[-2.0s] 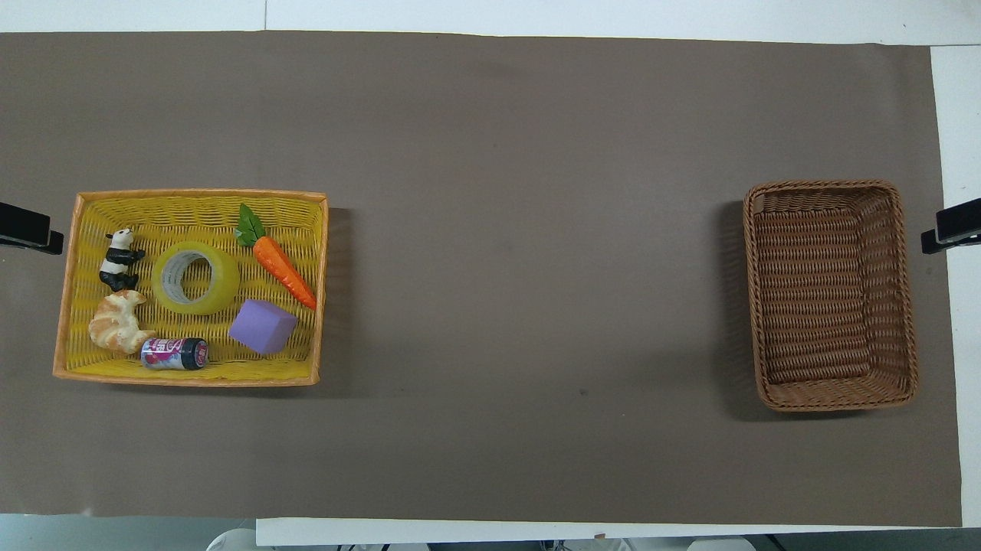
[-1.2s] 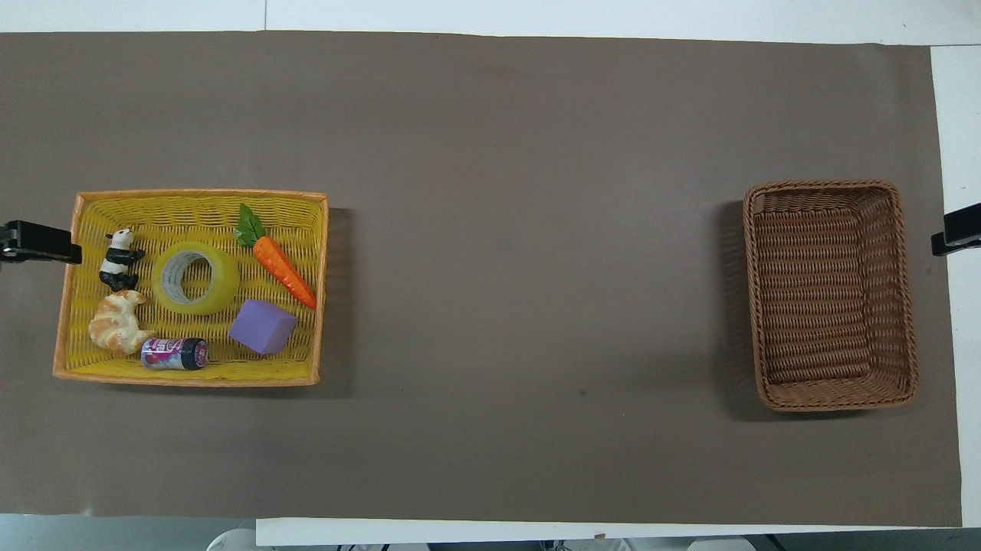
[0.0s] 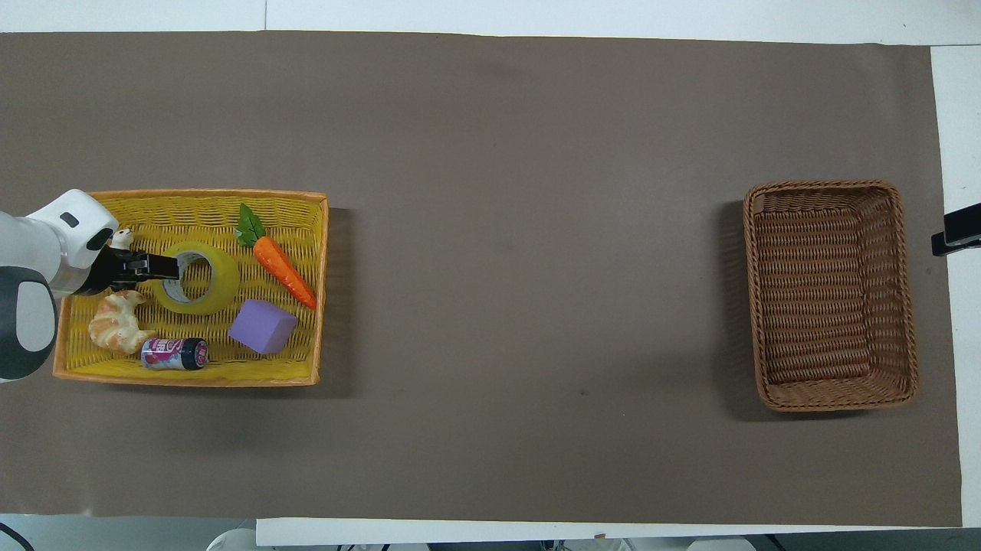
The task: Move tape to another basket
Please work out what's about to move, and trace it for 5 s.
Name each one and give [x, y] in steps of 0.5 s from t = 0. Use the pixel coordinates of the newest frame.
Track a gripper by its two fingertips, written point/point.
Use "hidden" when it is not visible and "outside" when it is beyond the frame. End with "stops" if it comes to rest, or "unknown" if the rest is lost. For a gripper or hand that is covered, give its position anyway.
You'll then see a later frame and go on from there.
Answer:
yellow tape roll: [196, 279] [196, 279] [196, 278] [197, 260] [199, 216] [305, 200] [425, 199] [447, 201] stops
robot's left gripper: [170, 272]/[113, 278] [186, 267]/[132, 272] [195, 269]/[154, 273] [180, 263]/[163, 264] [175, 222]/[158, 224] [298, 208]/[283, 213] [415, 216]/[400, 223] [431, 213]/[415, 221] stops
robot's right gripper: outside/[939, 246] outside/[939, 246] outside/[939, 246] outside/[939, 246] outside/[939, 246] outside/[939, 246] outside/[939, 246] outside/[927, 278] [802, 226]/[733, 223] [642, 177]/[596, 158] [560, 169]/[529, 150]

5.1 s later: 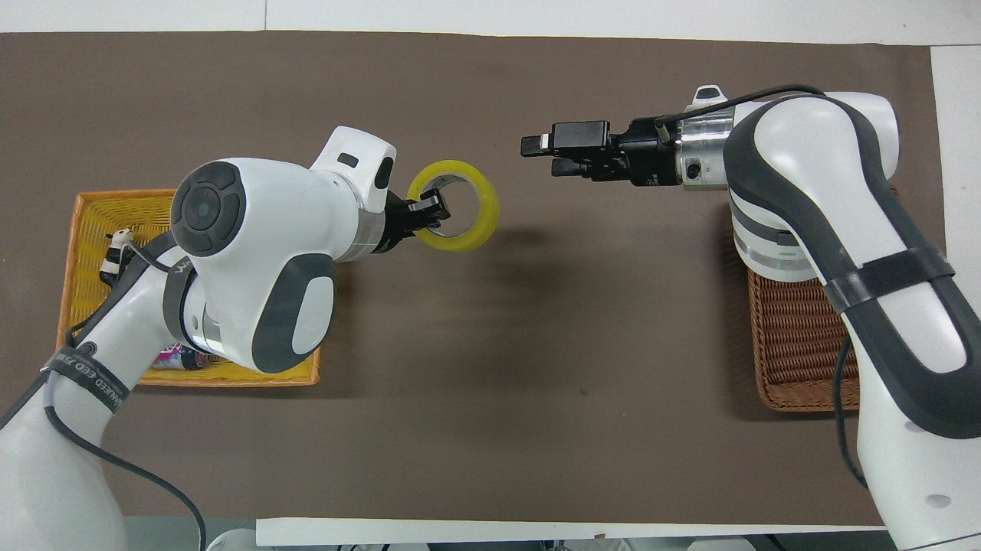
yellow tape roll: [452, 205] [452, 207] [455, 210] [458, 213] [458, 213] [458, 212] [455, 211] [462, 210] [552, 221] [727, 257] [819, 289]
robot's left gripper: [433, 218]/[418, 225] [433, 219]/[418, 226] [436, 222]/[420, 229] [439, 224]/[423, 232] [439, 224]/[423, 232] [438, 224]/[423, 231] [437, 224]/[422, 231] [447, 225]/[405, 243] [311, 180]/[248, 212] [121, 210]/[53, 227] [83, 233]/[7, 245]
robot's right gripper: [553, 169]/[526, 151] [531, 195]/[503, 180] [513, 217]/[484, 203] [509, 221]/[483, 205] [505, 220]/[481, 204] [500, 220]/[479, 207] [496, 218]/[480, 209] [495, 219]/[480, 209] [566, 220]/[553, 212] [758, 258]/[754, 251] [865, 300]/[865, 296]

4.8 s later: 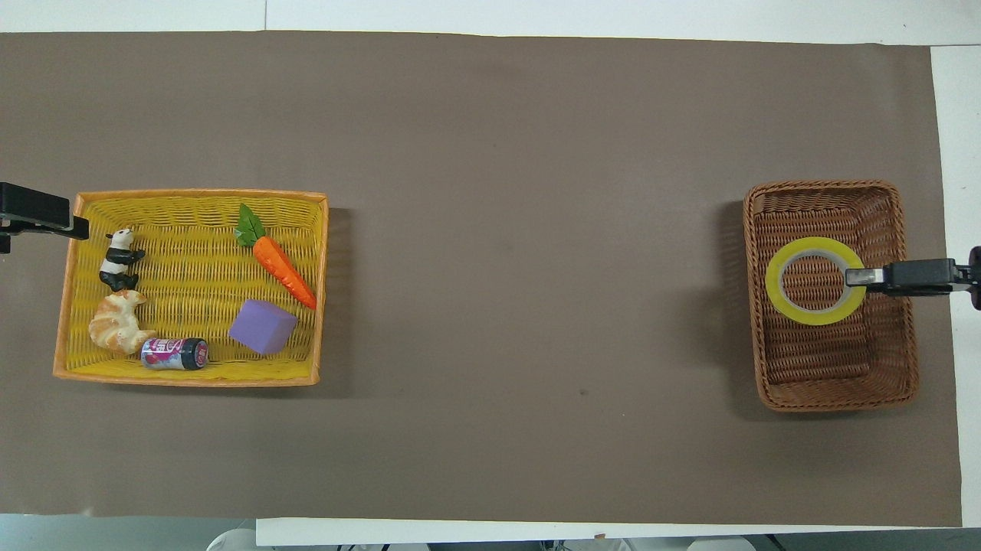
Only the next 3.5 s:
yellow tape roll: [816, 280] [824, 302] stops
robot's left gripper: [79, 229]/[6, 243] [82, 235]/[5, 247] [57, 235]/outside [47, 237]/outside [44, 239]/outside stops
robot's right gripper: [838, 280]/[836, 274] [861, 314]/[863, 312] [850, 307]/[847, 308] [849, 307]/[846, 310] [874, 295]/[865, 304] [938, 265]/[903, 287] outside/[916, 278] outside/[915, 267]

